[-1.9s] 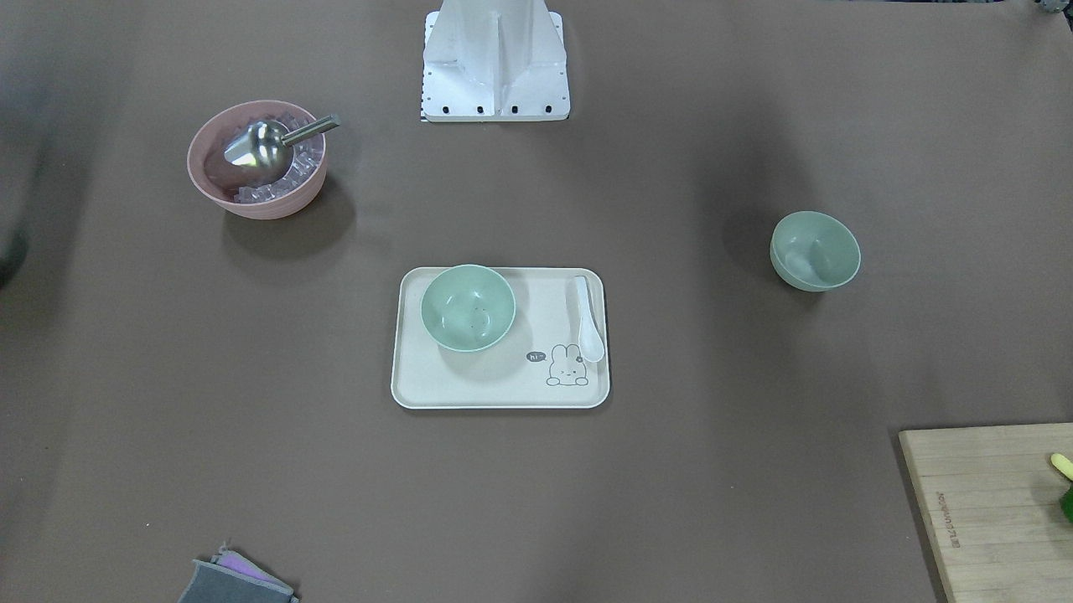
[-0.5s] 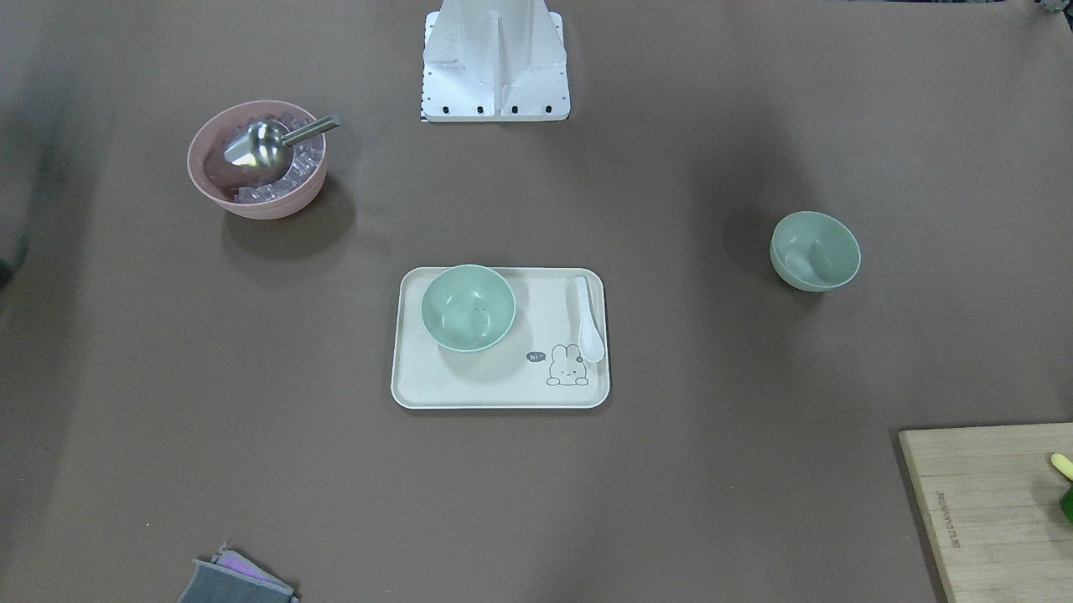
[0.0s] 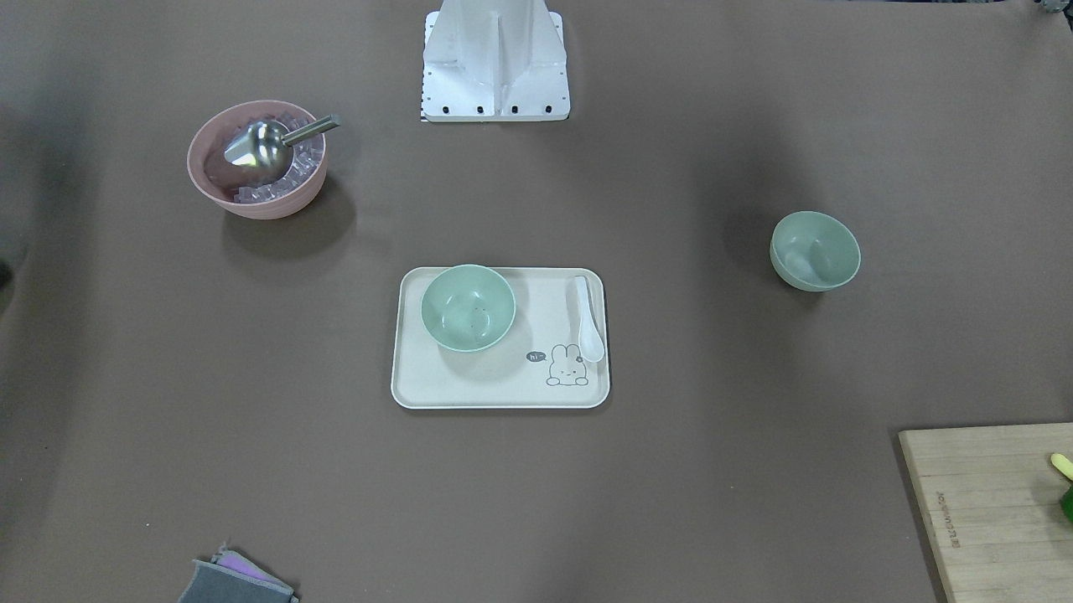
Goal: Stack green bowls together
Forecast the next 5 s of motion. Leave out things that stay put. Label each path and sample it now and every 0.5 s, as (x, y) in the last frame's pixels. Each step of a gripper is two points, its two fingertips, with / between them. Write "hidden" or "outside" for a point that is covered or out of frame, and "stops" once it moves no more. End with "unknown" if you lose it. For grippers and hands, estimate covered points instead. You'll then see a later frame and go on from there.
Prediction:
green bowl: (815, 251) (815, 251) (815, 251) (815, 251) (815, 251) (815, 251) (815, 251) (815, 251) (814, 251) (804, 253) (793, 254)
robot's left gripper: outside outside outside/(1032, 219) (977, 245)/(923, 231) (926, 246)/(874, 232) (903, 250)/(851, 237) (885, 255)/(841, 245) (879, 265)/(836, 254) (868, 264)/(826, 253) (859, 265)/(830, 257) (842, 268)/(840, 267)

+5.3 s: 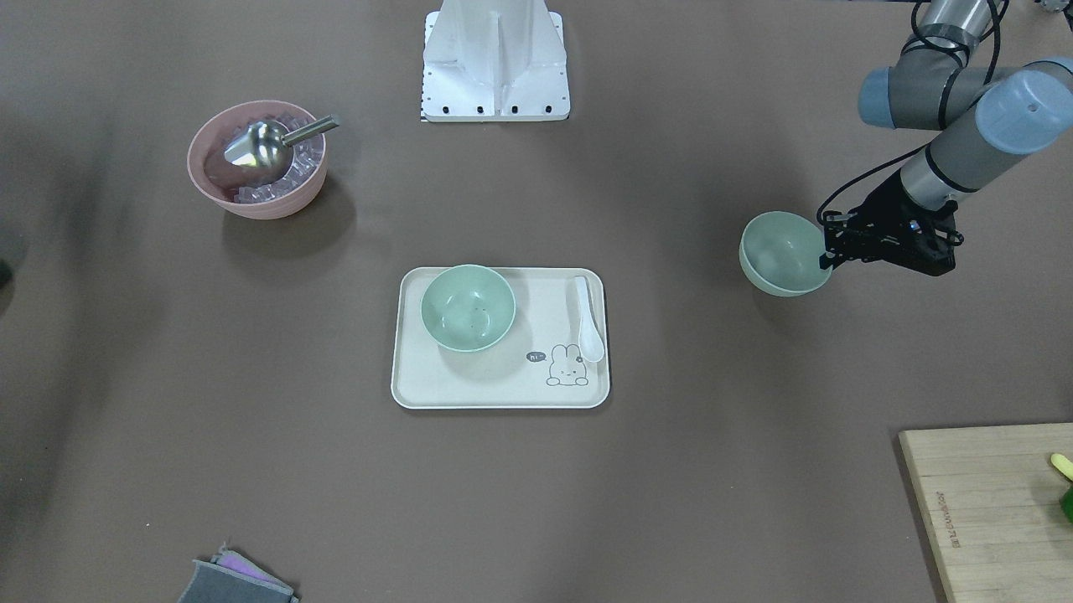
green bowl: (786, 255) (700, 264) (613, 272) (515, 265) (481, 273) (471, 287) (461, 301) stops
robot's left gripper: (824, 267)/(821, 266) (771, 281)/(769, 280) (658, 275)/(656, 275) (563, 257)/(560, 257) (507, 281)/(504, 281) (503, 287)/(501, 287) (509, 297)/(506, 297) stops

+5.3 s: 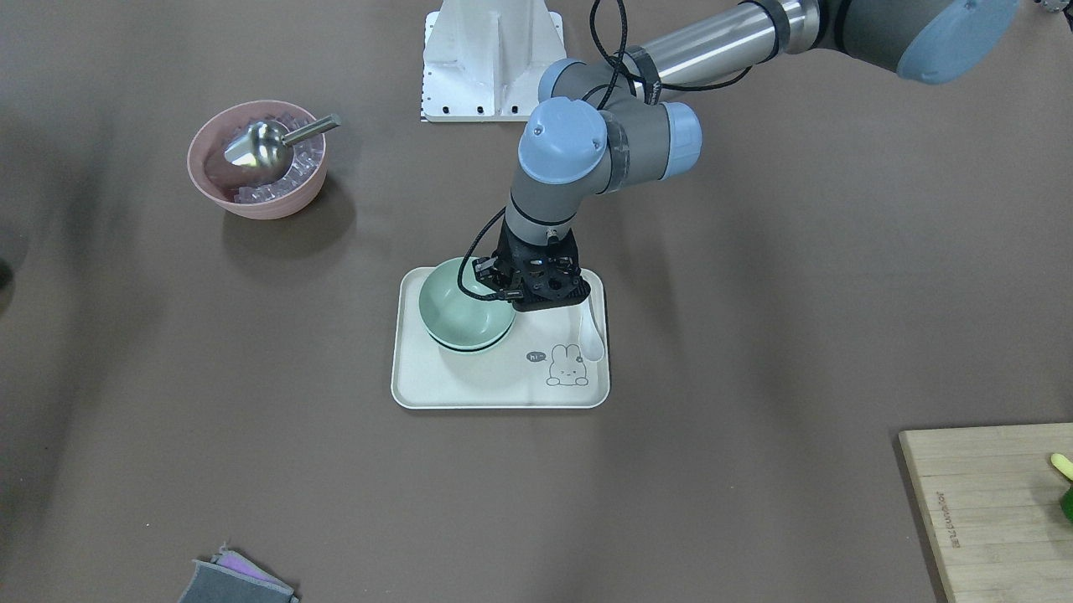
robot's left gripper: (514, 298)/(511, 298) (513, 297)/(511, 297) (512, 297)/(509, 297) (512, 297)/(510, 298) (515, 297)/(511, 298) (521, 295)/(495, 298) (543, 285)/(484, 288) (667, 273)/(609, 268) (796, 278)/(738, 265) (828, 279)/(769, 265) (830, 280)/(771, 266)

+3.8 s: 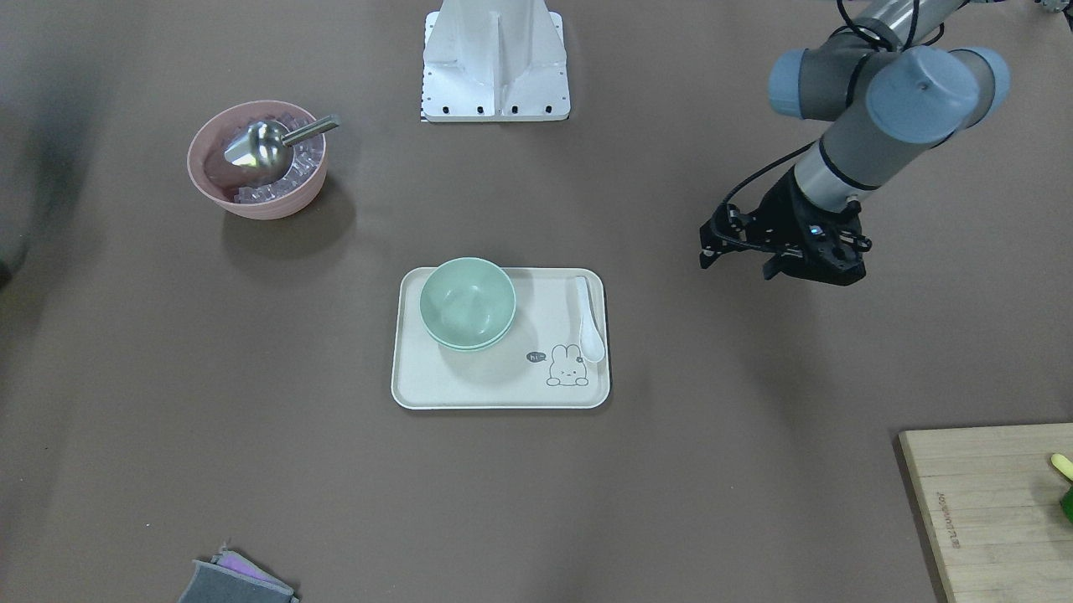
green bowl: hidden hidden hidden hidden hidden (0, 281) (12, 289) (35, 303) (57, 317) (162, 318) (287, 316)
robot's left gripper: (758, 275)/(700, 264) (825, 279)/(767, 265) (829, 279)/(771, 266) (830, 280)/(771, 267) (829, 280)/(771, 266) (841, 280)/(781, 267) (924, 286)/(859, 272) outside/(1023, 246) outside outside outside
robot's right gripper: outside outside outside outside outside outside outside outside (3, 320)/outside (120, 323)/(116, 323) (257, 314)/(254, 314)

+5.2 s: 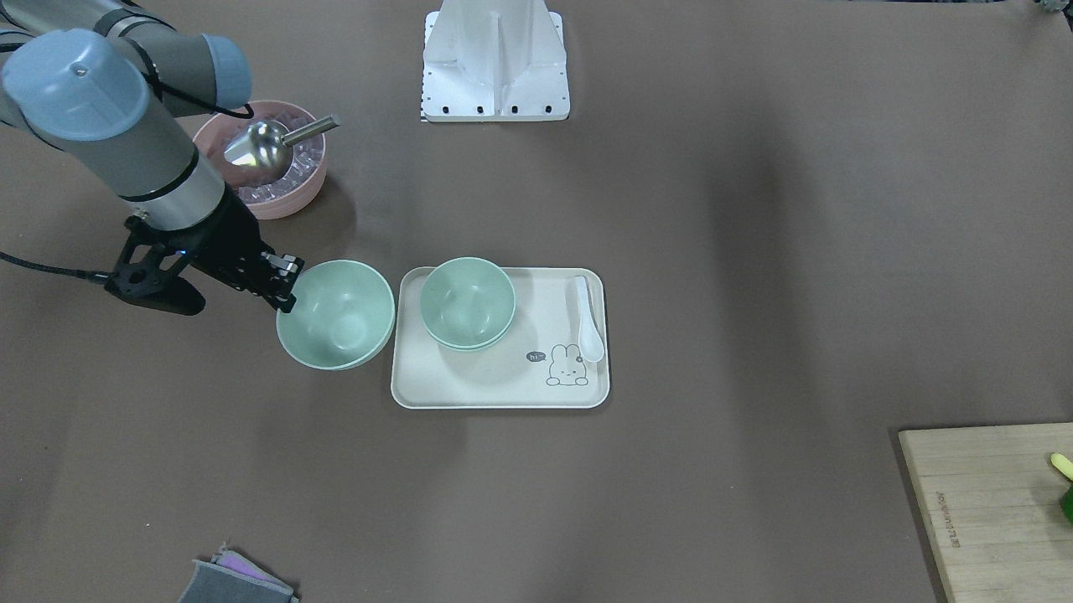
green bowl: (335, 315) (384, 304) (433, 293) (460, 290) (467, 295) stops
robot's right gripper: (293, 309)/(290, 308) (366, 289)/(363, 288) (409, 278)/(406, 278) (417, 278)/(414, 278) (426, 284)/(423, 284) stops

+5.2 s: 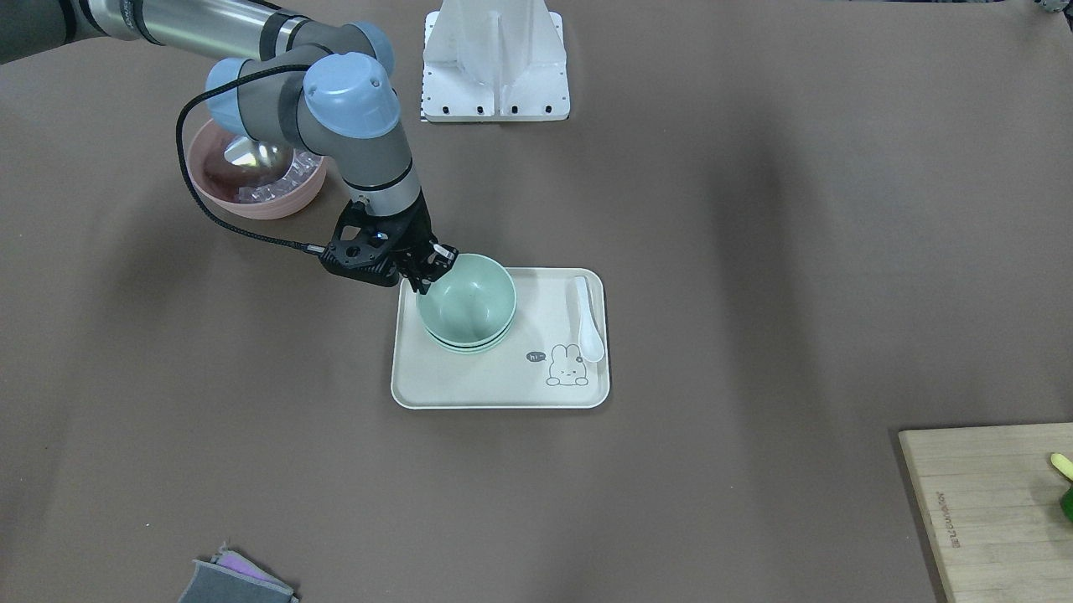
robot's right gripper: (426, 291)/(423, 290) (426, 291)/(423, 290) (437, 297)/(412, 292) (452, 295)/(394, 285) (416, 308)/(356, 299) (262, 310)/(194, 309) (70, 283)/outside outside outside outside outside

